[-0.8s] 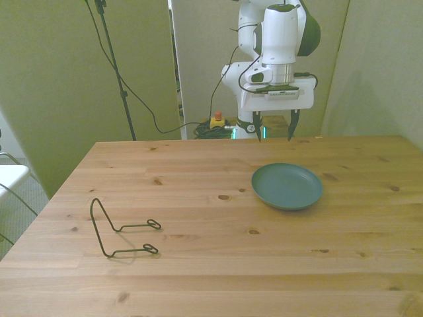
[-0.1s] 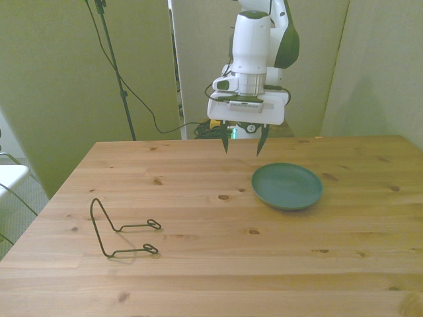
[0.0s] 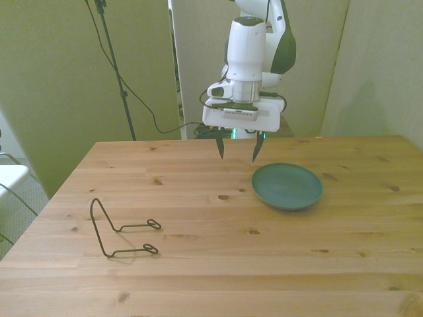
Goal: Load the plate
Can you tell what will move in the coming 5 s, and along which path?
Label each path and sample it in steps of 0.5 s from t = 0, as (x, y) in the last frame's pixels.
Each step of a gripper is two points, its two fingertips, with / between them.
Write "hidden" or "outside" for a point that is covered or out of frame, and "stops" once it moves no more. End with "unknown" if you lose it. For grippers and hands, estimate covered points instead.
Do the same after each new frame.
green plate: (287, 186) (287, 186) (287, 186) (287, 186) (287, 186) (288, 186) (290, 186) (290, 185) (288, 166) (263, 138) (208, 139)
robot gripper: (222, 159)/(252, 162) (233, 170)/(263, 169) (243, 181)/(273, 176) (249, 187)/(277, 181) (252, 190)/(278, 184) (255, 190)/(270, 187) (256, 189)/(264, 187) (255, 185)/(259, 185) (254, 162)/(256, 162) (231, 123)/(235, 122) (177, 116)/(181, 114)

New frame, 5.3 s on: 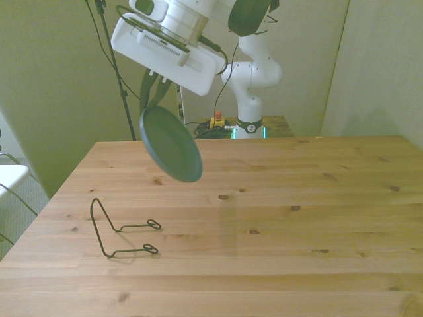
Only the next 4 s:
green plate: (171, 143) (130, 166) (114, 162) (100, 174) (111, 185) (116, 194) (114, 199) (108, 211) (110, 215)
robot gripper: (141, 117)/(145, 115) (98, 133)/(103, 131) (88, 126)/(93, 124) (74, 139)/(79, 137) (84, 152)/(89, 150) (89, 164)/(95, 160) (87, 169)/(93, 166) (81, 166)/(90, 170) (84, 152)/(107, 165)

